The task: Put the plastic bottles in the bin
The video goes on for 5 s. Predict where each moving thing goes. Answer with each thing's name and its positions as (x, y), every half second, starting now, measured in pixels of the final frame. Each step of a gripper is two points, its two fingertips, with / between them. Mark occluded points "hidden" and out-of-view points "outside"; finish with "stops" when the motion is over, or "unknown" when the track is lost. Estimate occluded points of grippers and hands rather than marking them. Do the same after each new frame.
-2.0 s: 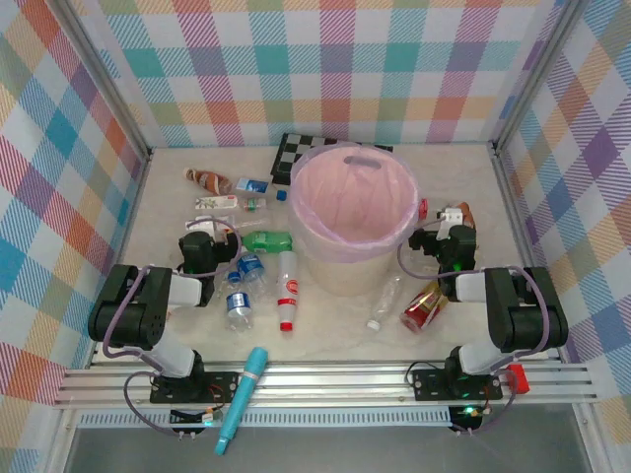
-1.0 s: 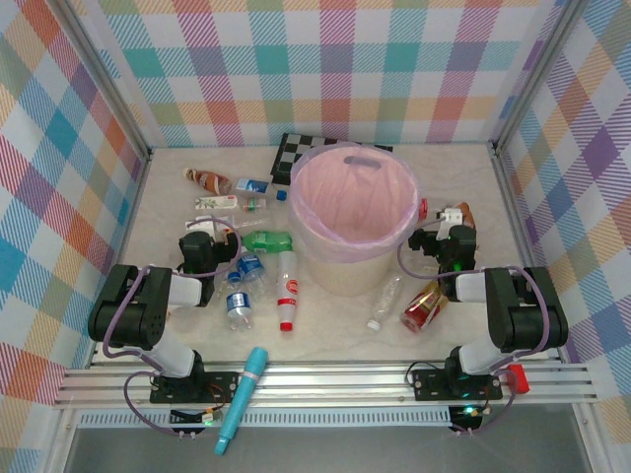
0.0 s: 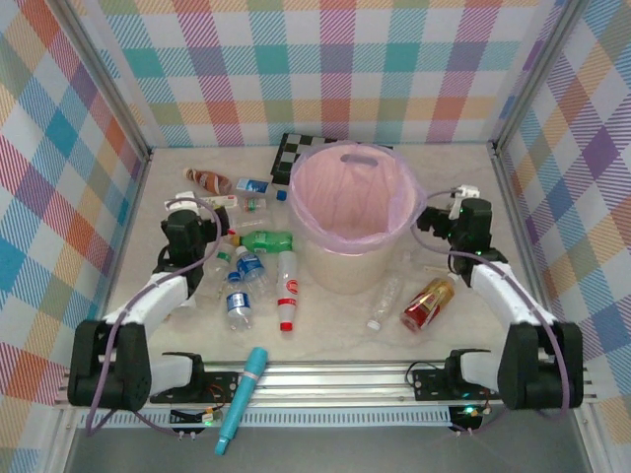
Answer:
brown coffee bottle: hidden (463, 226) (463, 225) (463, 222) (467, 209) (467, 160) (406, 141) (344, 187) (340, 209) hidden hidden
robot's left gripper: (181, 217)/(216, 209) (181, 220)/(211, 202) (239, 192)/(256, 180) (290, 206)/(308, 195) (290, 211)/(310, 202) (291, 213)/(310, 204) stops
robot's right gripper: (427, 209)/(462, 213) (450, 203)/(486, 215) (451, 228)/(479, 237) (449, 233)/(468, 239) (456, 228)/(469, 231) (466, 171)/(479, 176) (394, 154)/(406, 154) (339, 205)/(352, 202) (340, 238)/(353, 235) (332, 248)/(353, 243) (328, 233)/(356, 227)

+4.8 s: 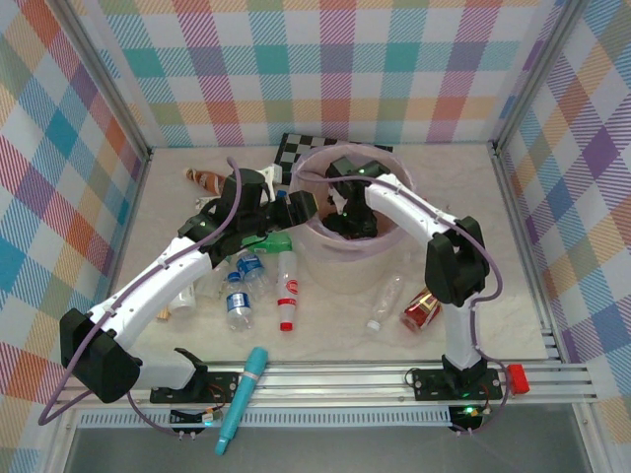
red and gold tea bottle: (428, 304) (428, 304) (428, 304) (428, 304) (428, 304) (428, 304) (431, 300) (450, 268) (463, 215) (424, 176) (378, 172)
robot's right gripper: (330, 246)/(356, 240) (340, 203)/(376, 197) (415, 201)/(458, 209) (438, 255)/(475, 275) (423, 284)/(451, 308) (423, 287)/(445, 309) (428, 290)/(445, 306) (442, 254)/(459, 270) (473, 181)/(492, 196) (431, 134)/(449, 145) (351, 154)/(371, 157)

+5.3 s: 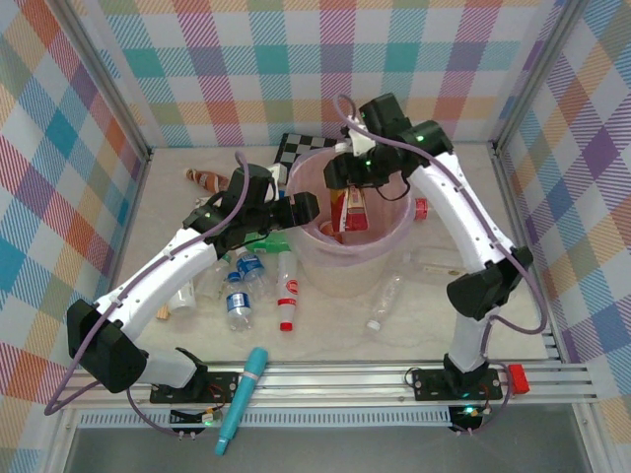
red and gold tea bottle: (347, 192) (351, 215) (351, 233) (353, 240) (356, 243) stops
robot's right gripper: (331, 181)/(351, 180) (335, 216)/(355, 213) (333, 237)/(353, 235) (327, 240)/(360, 236) (325, 218)/(359, 215) (334, 181)/(371, 180) (418, 156)/(451, 176) (441, 188)/(463, 219) (435, 197)/(446, 228) (429, 198)/(436, 228) (430, 199)/(436, 226)

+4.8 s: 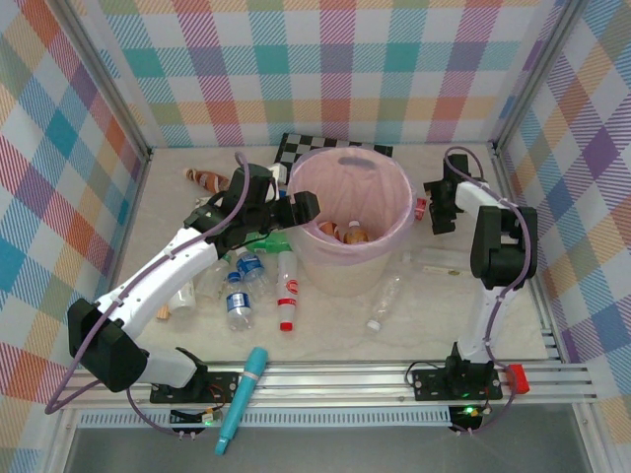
clear bottle with red label and yellow cap: (420, 209) (425, 205) (442, 189) (461, 167) (448, 138) (369, 159) (351, 200) (345, 233) (345, 243) stops
robot's right gripper: (430, 196)/(436, 226) (431, 201)/(435, 224) (446, 190)/(449, 210) (480, 155)/(487, 175) (474, 117)/(485, 135) (368, 127)/(386, 134) (336, 178)/(356, 176) (333, 218)/(352, 213) (329, 232)/(353, 226) (324, 224)/(357, 215) (333, 182)/(370, 173)

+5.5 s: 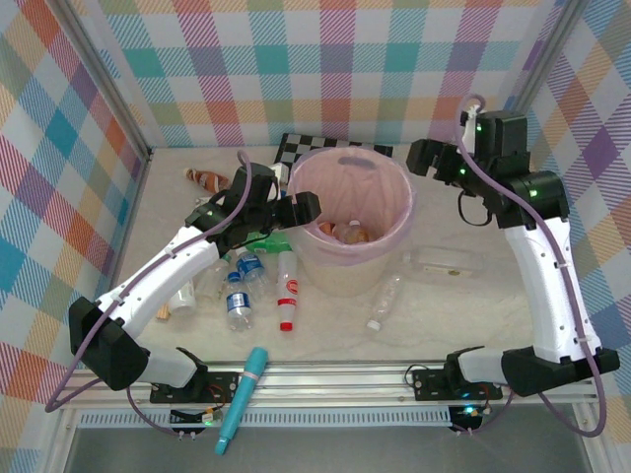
clear square bottle with cream label: (445, 261) (445, 261) (445, 261) (444, 262) (443, 264) (446, 258) (452, 247) (474, 216) (468, 169) (406, 160) (362, 194)
robot's right gripper: (416, 153)/(456, 162) (449, 194)/(474, 222) (460, 225)/(473, 259) (457, 242)/(465, 275) (454, 248)/(460, 279) (455, 254)/(460, 278) (463, 243)/(467, 262) (503, 195)/(510, 216) (518, 134)/(528, 154) (407, 114)/(424, 124) (345, 165)/(363, 164)

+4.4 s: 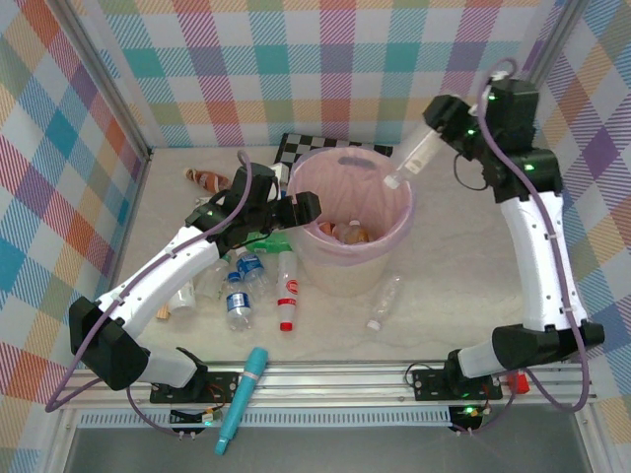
clear square bottle with cream label: (417, 152) (363, 191) (358, 208) (354, 224) (355, 231) (360, 231) stops
robot's right gripper: (431, 108)/(446, 120) (352, 154)/(371, 155) (336, 196)/(353, 191) (327, 222)/(350, 214) (322, 221)/(353, 210) (326, 191)/(361, 179) (377, 165)/(416, 163) (437, 197)/(472, 214) (439, 239)/(460, 267) (408, 274)/(426, 296) (390, 279)/(406, 298)

